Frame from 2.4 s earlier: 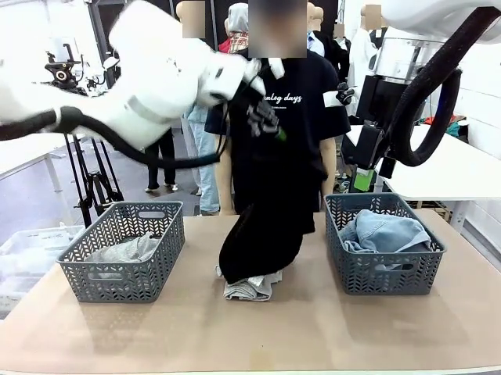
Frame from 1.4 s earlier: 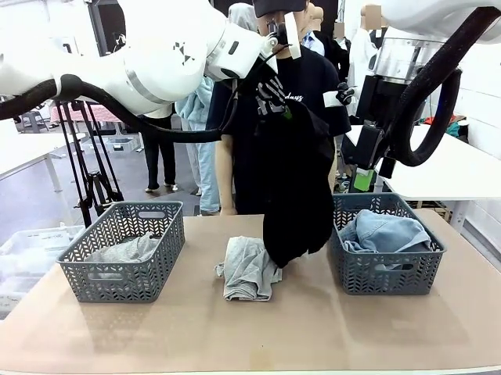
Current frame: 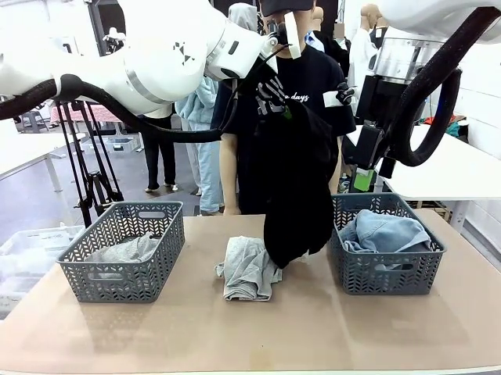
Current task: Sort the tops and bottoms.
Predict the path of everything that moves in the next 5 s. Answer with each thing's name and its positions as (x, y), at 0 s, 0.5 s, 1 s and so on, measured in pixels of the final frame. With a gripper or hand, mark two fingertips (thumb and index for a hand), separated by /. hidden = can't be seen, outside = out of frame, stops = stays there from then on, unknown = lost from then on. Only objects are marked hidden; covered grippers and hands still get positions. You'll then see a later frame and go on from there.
black garment: (296, 182) (296, 182) (296, 182) (296, 182) (296, 182) (296, 182) (296, 182) (296, 182) (301, 180) (373, 141) (376, 159)
hand on the right: outside outside (374, 188)/(382, 195) (410, 150)/(420, 155) outside outside (369, 142)/(375, 162) (369, 143)/(375, 162) (369, 141)/(375, 160) outside outside
robot's left gripper: (293, 113)/(292, 111) (293, 113)/(292, 111) (293, 113)/(292, 111) (293, 113)/(292, 111) (293, 113)/(292, 111) (293, 113)/(292, 111) (293, 113)/(292, 111) (293, 113)/(293, 111) (299, 111)/(299, 109) (370, 57)/(370, 55) (382, 72)/(382, 69)
robot's right gripper: (386, 178)/(361, 189) (386, 178)/(361, 189) (386, 178)/(361, 189) (386, 178)/(361, 189) (386, 178)/(361, 189) (386, 178)/(361, 189) (396, 173)/(373, 184) (472, 168)/(455, 184) (488, 174)/(474, 191) stops

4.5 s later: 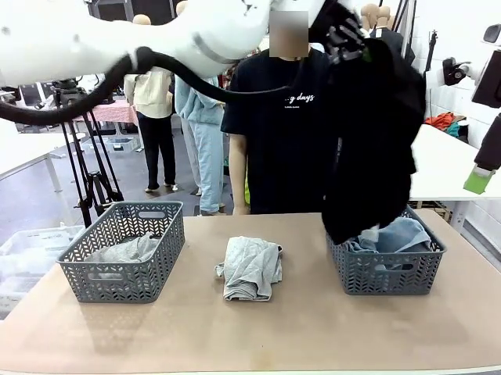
black garment: (373, 141) (376, 159) (372, 177) (374, 189) (374, 203) (375, 215) (378, 225) (380, 229) stops
robot's left gripper: (370, 57)/(370, 55) (382, 72)/(382, 69) (354, 114)/(354, 112) (364, 119)/(364, 117) (361, 158)/(361, 157) (362, 170)/(362, 169) (368, 217)/(368, 216) (367, 238)/(367, 237) (368, 233)/(369, 231) (366, 229)/(372, 216) (364, 221)/(374, 201)

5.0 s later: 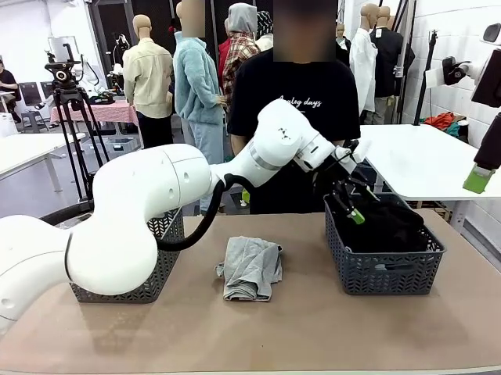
robot's left gripper: (364, 221)/(374, 201) (362, 211)/(372, 191) (366, 215)/(376, 194) (365, 215)/(376, 194) (376, 219)/(387, 198) (363, 176)/(365, 157) (333, 141)/(325, 124) (325, 148)/(317, 132) (238, 107)/(221, 92) (212, 128)/(193, 114) (195, 154)/(176, 138)

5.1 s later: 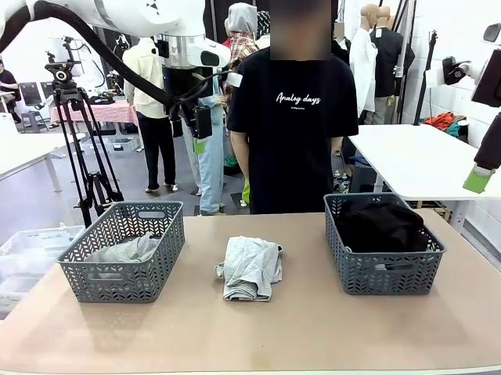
robot's left gripper: (198, 152)/(179, 137) (177, 160)/(161, 145) (141, 173)/(130, 157) (137, 186)/(125, 172) (137, 179)/(125, 164) stops
robot's right gripper: (487, 173)/(473, 190) (487, 173)/(473, 190) (487, 173)/(473, 190) (487, 173)/(473, 190) (487, 173)/(473, 190) (487, 173)/(473, 190) (452, 166)/(438, 184) (341, 181)/(330, 198) (310, 204)/(303, 214) (306, 195)/(299, 207) (268, 220)/(259, 235)

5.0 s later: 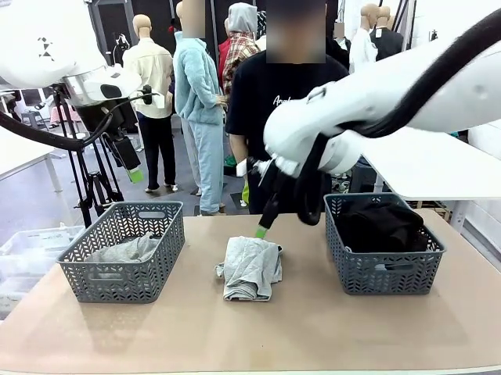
folded grey garment: (250, 269) (250, 269) (250, 271) (249, 275) (248, 271) (242, 246) (238, 216) (239, 184) stops
robot's right gripper: (268, 220)/(259, 235) (257, 240)/(247, 253) (256, 251)/(247, 262) (254, 255)/(250, 260) (253, 258)/(252, 259) (247, 247)/(246, 248) (244, 181)/(243, 183) (244, 147)/(243, 149) stops

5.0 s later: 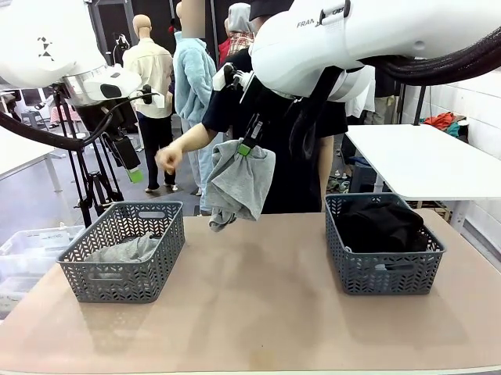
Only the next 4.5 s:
folded grey garment: (240, 182) (240, 182) (240, 182) (240, 182) (240, 182) (239, 182) (213, 184) (179, 195) (151, 211) (128, 223)
hand on the left: (173, 166)/(170, 173) (156, 167)/(149, 177) (156, 171)/(149, 183) (152, 170)/(145, 182) (144, 170)/(137, 183) (143, 170)/(138, 182) (141, 168)/(136, 180) (136, 165)/(132, 177) (132, 162)/(127, 175) (128, 160)/(124, 173)
robot's left gripper: (137, 180)/(124, 165) (137, 180)/(124, 165) (137, 180)/(124, 165) (134, 179)/(121, 164) (85, 170)/(73, 157) (48, 157)/(39, 141) stops
robot's right gripper: (244, 150)/(243, 152) (244, 150)/(243, 152) (244, 150)/(243, 151) (244, 150)/(243, 151) (244, 149)/(243, 151) (244, 149)/(243, 151) (220, 151)/(219, 153) (177, 154)/(177, 156) (143, 162)/(143, 164) (135, 194)/(135, 197)

